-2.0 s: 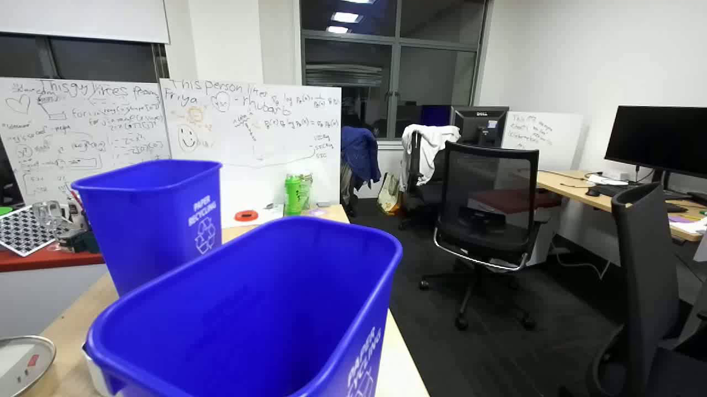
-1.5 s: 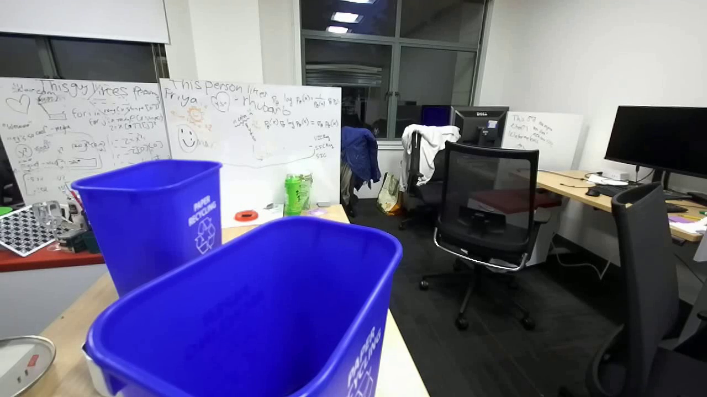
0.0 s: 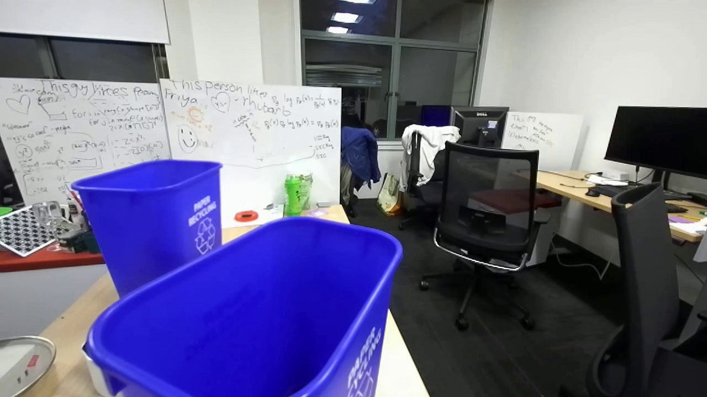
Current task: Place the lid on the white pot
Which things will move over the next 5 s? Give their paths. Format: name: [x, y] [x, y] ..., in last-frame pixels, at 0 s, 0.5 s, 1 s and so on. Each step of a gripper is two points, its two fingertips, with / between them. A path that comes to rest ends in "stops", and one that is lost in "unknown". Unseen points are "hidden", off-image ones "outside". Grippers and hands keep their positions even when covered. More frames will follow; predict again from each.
gripper: outside outside outside outside outside outside outside outside outside outside [2, 349]/outside

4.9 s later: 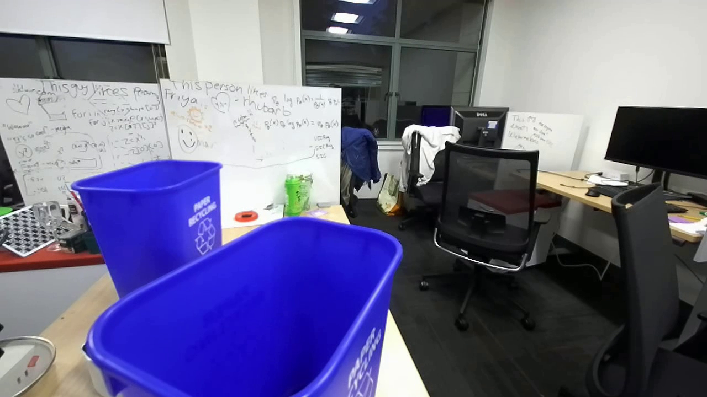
glass lid with wooden knob: [2, 375] [2, 375] [2, 375] [3, 375] [6, 374] [7, 372] [12, 368] [34, 353] [60, 339] [87, 325] [106, 321]
gripper: outside outside [2, 346]/outside outside [3, 355]/outside [4, 352]/outside [6, 352]/outside [37, 332]/[18, 331] [64, 292]/[49, 288] [114, 287]/[100, 287] [124, 301]/[112, 300]

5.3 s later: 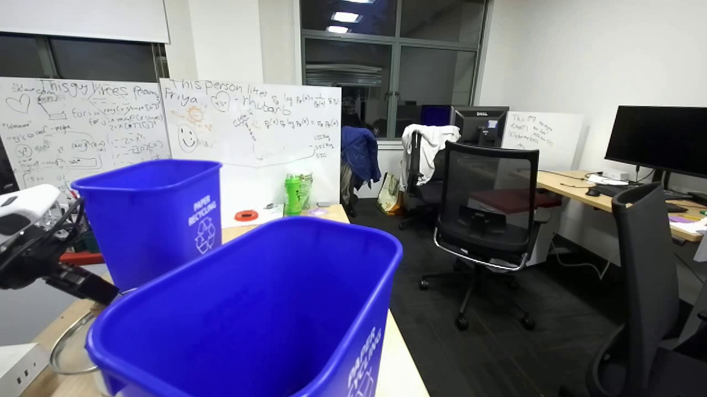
glass lid with wooden knob: [110, 330] [109, 331] [125, 333] [140, 331] [155, 308] [162, 283] [152, 288] [142, 296] [134, 304] [129, 311] [130, 318]
gripper: [130, 307]/[120, 304] [129, 308]/[119, 305] [138, 310]/[129, 306] [170, 308]/[165, 300] [171, 294]/[167, 285] [182, 259]/[173, 255] [166, 266]/[158, 263] [162, 275]/[153, 272] [157, 277]/[147, 275] [152, 288]/[142, 287] [148, 293]/[139, 291]

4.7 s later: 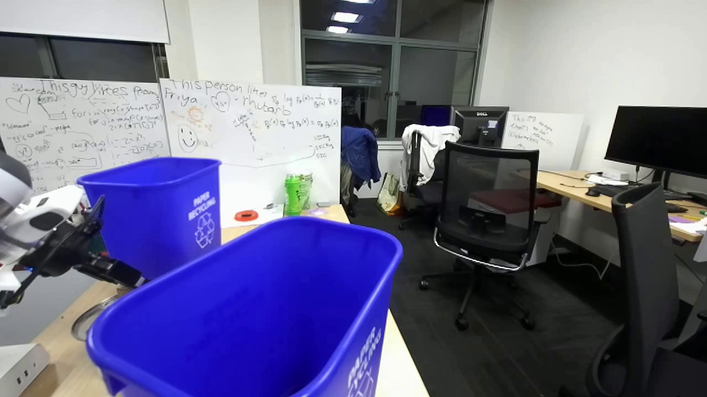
glass lid with wooden knob: [128, 314] [131, 322] [136, 322] [141, 323] [145, 323] [142, 322] [140, 323] [140, 324] [140, 325] [140, 325] hidden
gripper: [151, 289]/[141, 287] [150, 294]/[141, 291] [160, 295]/[153, 290] [165, 295]/[160, 289] [163, 298]/[158, 291] [161, 298]/[156, 292] [163, 297]/[157, 292] [164, 298]/[158, 293] stops

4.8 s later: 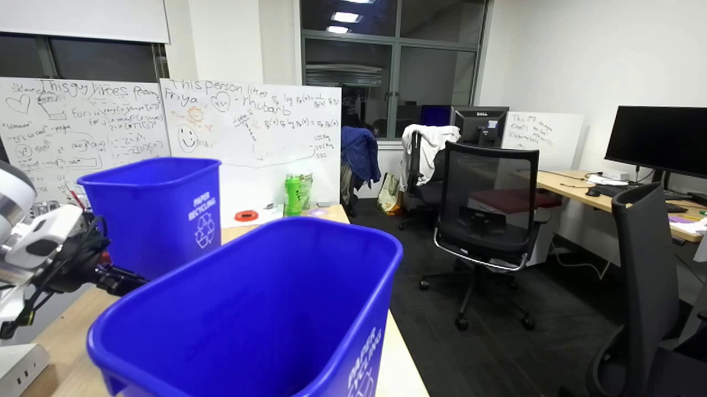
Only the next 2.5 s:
gripper: [167, 297]/[161, 292] [170, 297]/[164, 293] [171, 297]/[166, 293] [176, 292]/[170, 289] [178, 292]/[167, 287] [186, 266]/[169, 262]

